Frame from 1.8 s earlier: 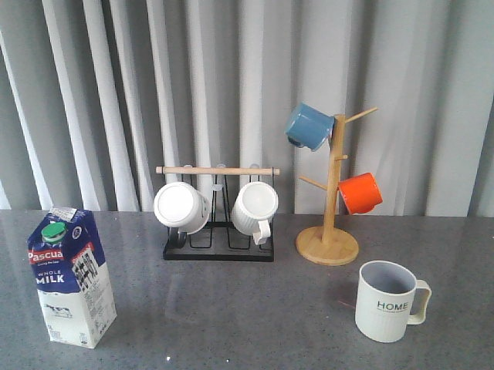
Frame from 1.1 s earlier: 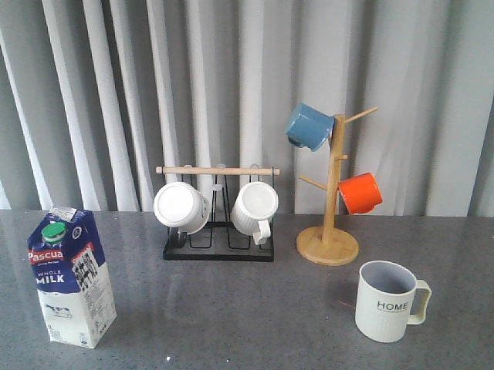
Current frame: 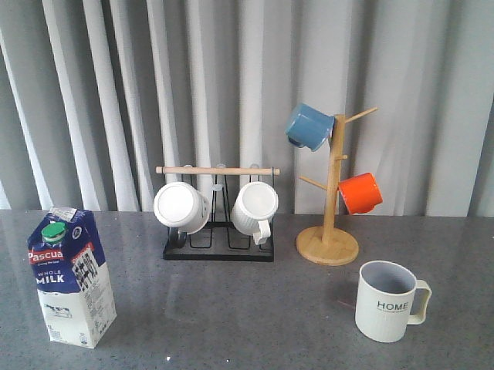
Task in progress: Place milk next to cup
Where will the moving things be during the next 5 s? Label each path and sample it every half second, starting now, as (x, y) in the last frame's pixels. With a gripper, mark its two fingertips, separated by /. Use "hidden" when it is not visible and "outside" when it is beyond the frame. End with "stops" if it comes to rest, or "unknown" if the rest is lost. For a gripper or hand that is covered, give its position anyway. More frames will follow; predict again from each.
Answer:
white HOME mug: (388, 301) (388, 301) (388, 301) (388, 301) (388, 301) (388, 301) (388, 301) (388, 301) (383, 299) (341, 283) (290, 265)
robot's right gripper: outside outside outside outside outside (459, 324)/outside (436, 326)/(476, 325) (432, 322)/(469, 320) (420, 304)/(455, 303) (412, 295)/(414, 295) (322, 260)/(324, 259)

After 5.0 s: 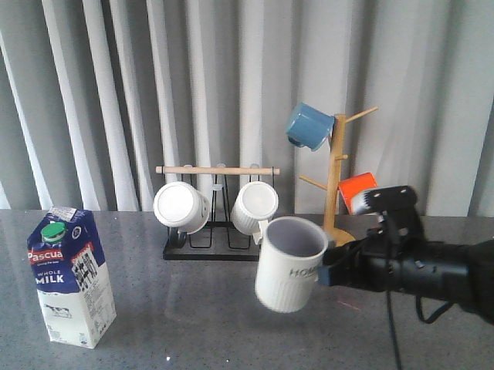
white HOME mug: (290, 264) (268, 307) (267, 335) (263, 336) stops
robot's left gripper: outside outside outside outside outside outside outside outside outside/(41, 194) (14, 219)/(53, 216) (38, 236)/(74, 236)
robot's right gripper: (324, 258)/(326, 257) (301, 297)/(302, 297) (297, 336)/(307, 333) (299, 329)/(324, 320) (396, 363)/(401, 358) outside outside outside stops

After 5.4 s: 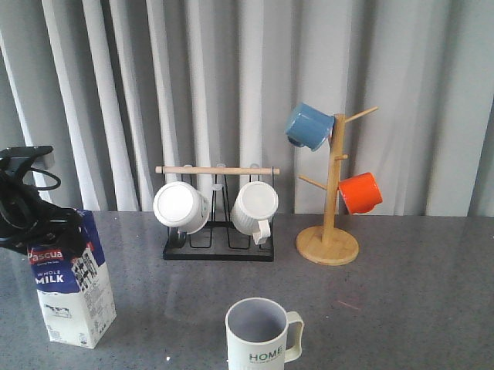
blue and white milk carton: (73, 278) (82, 274) (140, 234) (184, 202) (160, 239) (174, 281) (171, 291) (174, 293) (177, 294) (177, 297) (179, 298)
robot's left gripper: (42, 251)/(76, 252) (56, 251)/(76, 251) (119, 172)/(133, 167) (147, 189)/(164, 189) (129, 214)/(148, 215) (155, 257)/(173, 257) (151, 266)/(169, 267) (155, 266)/(174, 267) (151, 266)/(179, 266) (146, 258)/(180, 256) (96, 177)/(136, 176)

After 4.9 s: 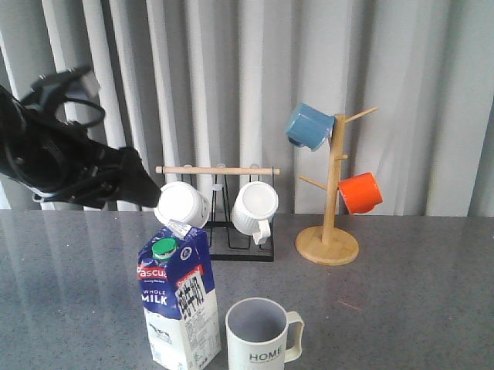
robot's left gripper: (113, 199)/(151, 198) outside outside outside outside outside stops

